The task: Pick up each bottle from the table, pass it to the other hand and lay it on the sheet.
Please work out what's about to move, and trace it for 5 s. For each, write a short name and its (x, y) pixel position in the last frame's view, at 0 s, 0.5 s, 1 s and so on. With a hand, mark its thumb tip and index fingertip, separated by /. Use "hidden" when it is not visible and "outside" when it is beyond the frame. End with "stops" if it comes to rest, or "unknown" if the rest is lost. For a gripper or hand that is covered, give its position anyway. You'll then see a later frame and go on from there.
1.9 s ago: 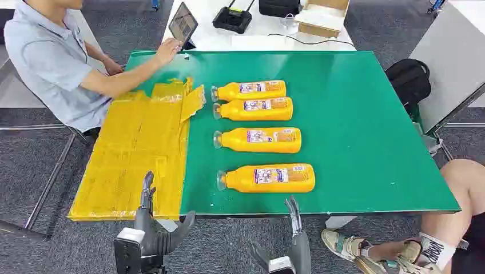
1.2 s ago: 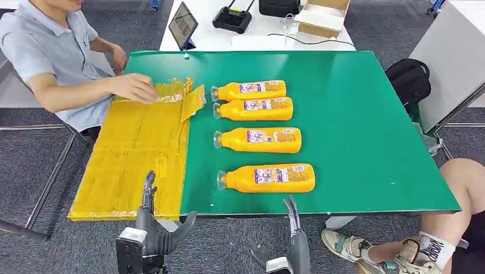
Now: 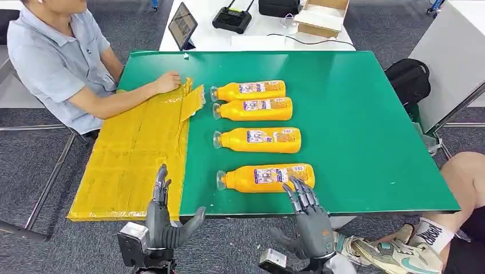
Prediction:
orange detergent bottle: (268, 179) (268, 179) (268, 179) (267, 177) (266, 168) (263, 168) (250, 169) (245, 158) (217, 162) (186, 173) (172, 183)
left robot hand: (203, 208)/(164, 165) (214, 211)/(179, 163) (220, 211)/(186, 162) (221, 211)/(188, 163) (221, 211)/(188, 163) (219, 210)/(186, 162) (210, 205)/(176, 164) (207, 204)/(177, 166) (214, 207)/(190, 170) (214, 205)/(190, 169) (206, 199)/(183, 162)
right robot hand: (272, 230)/(284, 185) (282, 205)/(283, 162) (277, 199)/(277, 154) (272, 195)/(273, 152) (273, 185)/(272, 153) (272, 185)/(269, 155) (264, 190)/(261, 156) (256, 183)/(262, 145) (232, 186)/(236, 146) (206, 197)/(205, 155) (192, 208)/(191, 164)

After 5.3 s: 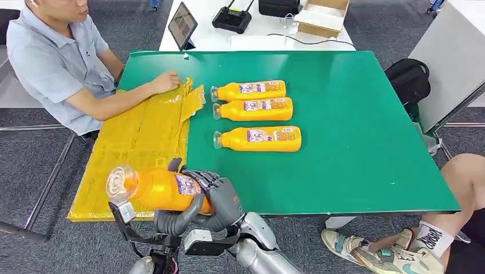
orange detergent bottle: (163, 190) (161, 190) (160, 190) (147, 185) (128, 177) (131, 176) (153, 171) (158, 160) stops
orange detergent bottle: (258, 139) (258, 139) (258, 139) (258, 139) (258, 139) (258, 139) (258, 139) (258, 139) (258, 139) (258, 139) (263, 151)
left robot hand: (202, 195)/(180, 159) (196, 195)/(181, 168) (195, 196)/(180, 170) (181, 189)/(164, 164) (162, 179)/(142, 156) (157, 180)/(141, 155) (148, 188)/(152, 155) (155, 176)/(159, 146) (158, 173)/(161, 142) (183, 167)/(177, 125) (156, 144)/(118, 112)
right robot hand: (186, 216)/(183, 171) (186, 217)/(180, 169) (187, 219)/(180, 170) (201, 240)/(197, 188) (222, 266)/(221, 212) (233, 268)/(229, 211) (242, 271)/(233, 212) (238, 263)/(230, 208) (239, 262)/(230, 206) (240, 259)/(234, 205) (245, 248)/(243, 196)
human hand (seated man's right) on the left: (175, 74)/(180, 81) (175, 74)/(180, 81) (175, 74)/(180, 81) (175, 74)/(181, 81) (176, 74)/(181, 81) (176, 74)/(181, 81) (176, 74)/(181, 81) (176, 74)/(181, 81) (176, 74)/(181, 81) (174, 69)/(179, 76) (200, 110)/(207, 118)
bystander's hand: outside outside outside outside outside outside (476, 216)/(470, 223) (465, 208)/(454, 216) outside outside outside

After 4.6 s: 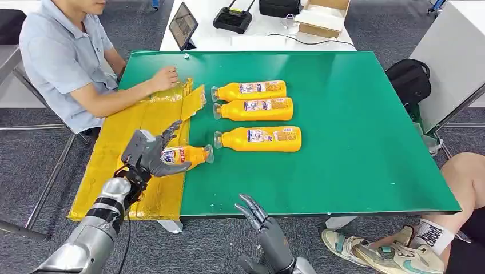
orange detergent bottle: (164, 159) (160, 160) (158, 161) (154, 152) (149, 117) (151, 86) stops
orange detergent bottle: (258, 139) (264, 154) (266, 168) (264, 175) (264, 175) (264, 175) (264, 175) (264, 176) (264, 176) (265, 175) (268, 173)
left robot hand: (189, 165)/(180, 122) (147, 139)/(103, 110) (118, 131)/(46, 112) (114, 145)/(36, 128) (120, 145)/(46, 126) (127, 143)/(54, 121) (133, 141)/(63, 118) (137, 142)/(68, 119) (138, 145)/(71, 122) (137, 148)/(74, 123) (133, 149)/(68, 126)
right robot hand: (240, 258)/(235, 204) (246, 245)/(245, 194) (262, 211)/(263, 166) (277, 171)/(275, 132) (265, 171)/(262, 133) (250, 182)/(245, 143) (241, 189)/(233, 149) (238, 189)/(230, 150) (246, 197)/(236, 160) (259, 192)/(249, 157) (267, 199)/(263, 157)
human hand (seated man's right) on the left: (174, 68)/(179, 74) (206, 121)/(214, 129) (228, 151)/(233, 163) (204, 141)/(208, 155) (162, 107)/(173, 114) (168, 82)/(177, 85) (178, 94)/(183, 98) stops

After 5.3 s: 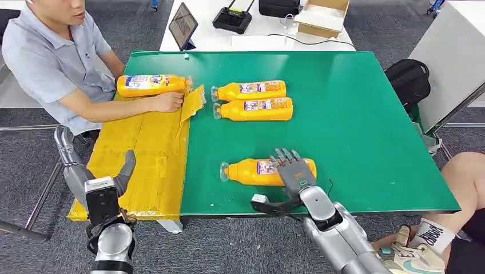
orange detergent bottle: (269, 172) (269, 173) (268, 171) (264, 171) (254, 167) (246, 150) (225, 155) (195, 174) (184, 185) (183, 187) (172, 180)
left robot hand: (130, 151)/(64, 127) (131, 150)/(67, 126) (136, 149)/(75, 124) (138, 148)/(77, 123) (148, 153)/(91, 127) (173, 169)/(129, 135) (191, 181)/(157, 139) (205, 192)/(179, 141) (215, 199)/(195, 143) (213, 200)/(197, 153) (197, 192)/(179, 163)
right robot hand: (271, 203)/(271, 157) (286, 199)/(288, 156) (289, 193)/(287, 156) (288, 191)/(285, 159) (278, 191)/(279, 158) (265, 182)/(275, 145) (246, 187)/(255, 147) (222, 201)/(225, 159) (215, 210)/(211, 167) (220, 227)/(213, 176) (232, 248)/(228, 187)

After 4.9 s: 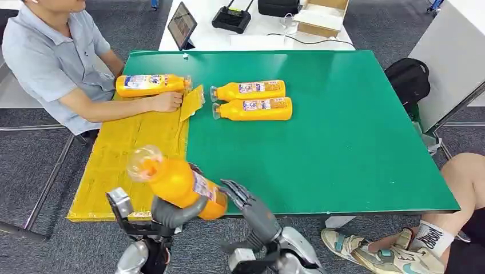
orange detergent bottle: (180, 185) (137, 157) (136, 148) (157, 154) (167, 160) (167, 160) (167, 160) (167, 160) (156, 139) (145, 117) (142, 102)
orange detergent bottle: (254, 109) (254, 109) (254, 109) (254, 109) (254, 109) (254, 109) (261, 109) (270, 167) stops
left robot hand: (205, 198)/(193, 165) (166, 168)/(123, 156) (136, 168)/(133, 132) (154, 171)/(164, 135) (167, 176)/(176, 141) (181, 177)/(183, 134) (181, 157)/(173, 108) (144, 123)/(72, 82) (151, 130)/(81, 89) (159, 138)/(91, 96) (165, 142)/(101, 99)
right robot hand: (225, 248)/(219, 186) (258, 248)/(261, 188) (276, 244)/(274, 184) (272, 236)/(268, 183) (271, 233)/(268, 182) (277, 226)/(275, 179) (279, 225)/(277, 178) (267, 226)/(280, 175) (274, 211)/(283, 163) (281, 196)/(285, 152) (286, 186)/(288, 147)
human hand (seated man's right) on the left: (177, 94)/(183, 98) (177, 94)/(183, 98) (177, 94)/(183, 98) (177, 94)/(183, 98) (177, 94)/(183, 98) (161, 83)/(165, 88) (228, 105)/(232, 117) (231, 157)/(237, 168) (198, 132)/(204, 144) (164, 108)/(171, 119) (155, 96)/(161, 106)
bystander's hand: outside outside (481, 207)/(475, 214) (479, 210)/(473, 219) outside outside outside outside outside (477, 145)/(470, 139) (478, 145)/(471, 138)

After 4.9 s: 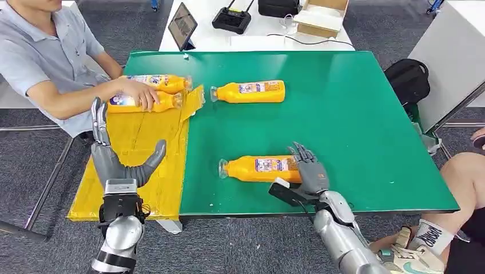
orange detergent bottle: (267, 169) (266, 165) (270, 163) (279, 165) (294, 167) (276, 159) (230, 170) (203, 178) (198, 173) (198, 168) (199, 168)
left robot hand: (163, 141)/(98, 98) (171, 148)/(116, 102) (175, 156)/(126, 111) (169, 165)/(123, 125) (171, 181)/(131, 144) (200, 198)/(171, 148) (221, 198)/(199, 143) (229, 195)/(204, 140) (227, 189)/(207, 148) (223, 185)/(207, 156) (221, 185)/(205, 159)
right robot hand: (285, 188)/(288, 147) (288, 181)/(290, 147) (291, 181)/(295, 151) (292, 189)/(303, 160) (298, 196)/(317, 168) (279, 187)/(299, 153) (243, 194)/(251, 154) (225, 204)/(225, 162) (216, 206)/(218, 160) (209, 210)/(215, 158) (205, 214)/(214, 160)
human hand (seated man's right) on the left: (153, 92)/(160, 103) (161, 109)/(167, 117) (166, 119)/(171, 124) stops

